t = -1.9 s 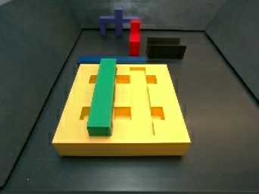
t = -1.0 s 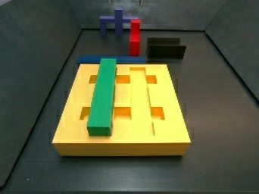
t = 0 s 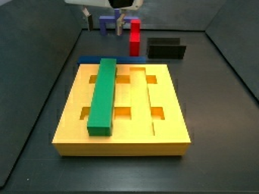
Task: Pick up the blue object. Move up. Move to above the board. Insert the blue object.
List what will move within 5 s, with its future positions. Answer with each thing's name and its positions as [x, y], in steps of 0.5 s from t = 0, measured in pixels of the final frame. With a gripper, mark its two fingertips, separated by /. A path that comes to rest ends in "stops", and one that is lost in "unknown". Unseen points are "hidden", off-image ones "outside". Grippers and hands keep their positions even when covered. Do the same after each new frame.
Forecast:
robot gripper: [90, 31]/[119, 35] [93, 38]/[115, 47] [97, 44]/[112, 58] [104, 49]/[113, 65] [108, 50]/[110, 66] [109, 53]/[108, 69] [109, 57]/[107, 68] [108, 60]/[107, 67] [108, 60]/[107, 67] [108, 60]/[107, 67] [107, 58]/[106, 65]

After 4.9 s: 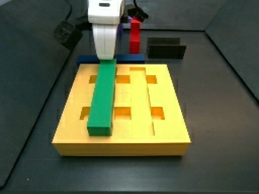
long blue bar: [111, 63] [110, 49] [105, 0] hidden hidden hidden hidden hidden hidden [134, 6] [148, 55]
robot gripper: [107, 61]/[106, 68] [107, 46]/[106, 53] [103, 0]/[102, 1] outside outside outside outside outside outside outside [133, 54]/[159, 54]

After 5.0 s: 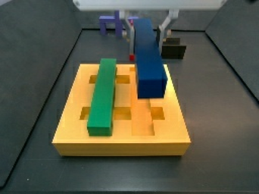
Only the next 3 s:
long blue bar: [148, 55] [146, 78] [149, 94] [146, 94] [142, 93] [142, 95] [142, 96]
robot gripper: [133, 54]/[159, 54] [134, 78]/[157, 78] [136, 92]/[159, 92] [134, 93]/[156, 93] [130, 92]/[152, 92] [131, 94]/[152, 95] [131, 96]/[153, 97]

